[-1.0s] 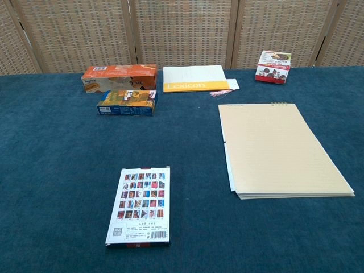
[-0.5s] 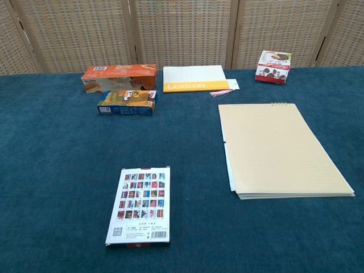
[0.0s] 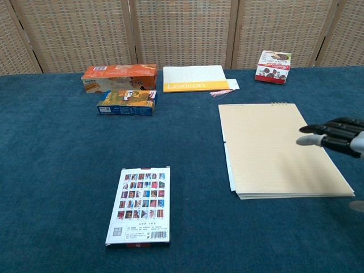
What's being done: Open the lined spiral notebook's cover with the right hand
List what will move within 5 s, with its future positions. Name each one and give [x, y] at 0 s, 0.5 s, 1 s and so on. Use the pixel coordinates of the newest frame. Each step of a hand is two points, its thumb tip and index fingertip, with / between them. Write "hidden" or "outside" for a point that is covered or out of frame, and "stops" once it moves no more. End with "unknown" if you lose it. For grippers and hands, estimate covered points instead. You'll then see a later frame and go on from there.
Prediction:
tan lined spiral notebook: [280, 151] [280, 151] [280, 151] [280, 151] [278, 147] [272, 137] [268, 126] [266, 117] [271, 117] [274, 125] [274, 169]
right robot hand: [350, 205]/[297, 142] [309, 191]/[267, 151] [299, 197]/[259, 157] [293, 199]/[254, 160] [289, 189]/[253, 152] [283, 169]/[251, 136] [280, 153]/[251, 123] [279, 136]/[260, 117] [279, 113]/[269, 105] [284, 114]/[272, 107] [300, 140]/[282, 139]

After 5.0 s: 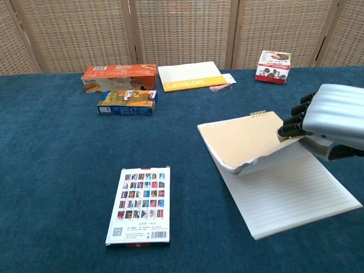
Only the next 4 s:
tan lined spiral notebook: [274, 169] [280, 213] [279, 209] [268, 182] [251, 168] [236, 159] [238, 167] [239, 170] [239, 171]
right robot hand: [300, 140]/[282, 139] [338, 198]/[312, 196] [321, 152]/[296, 155] [250, 93]/[230, 92] [192, 82]/[177, 78] [163, 73]/[151, 68] [166, 71]/[144, 38] [182, 51]/[156, 10] [243, 55]/[217, 4]

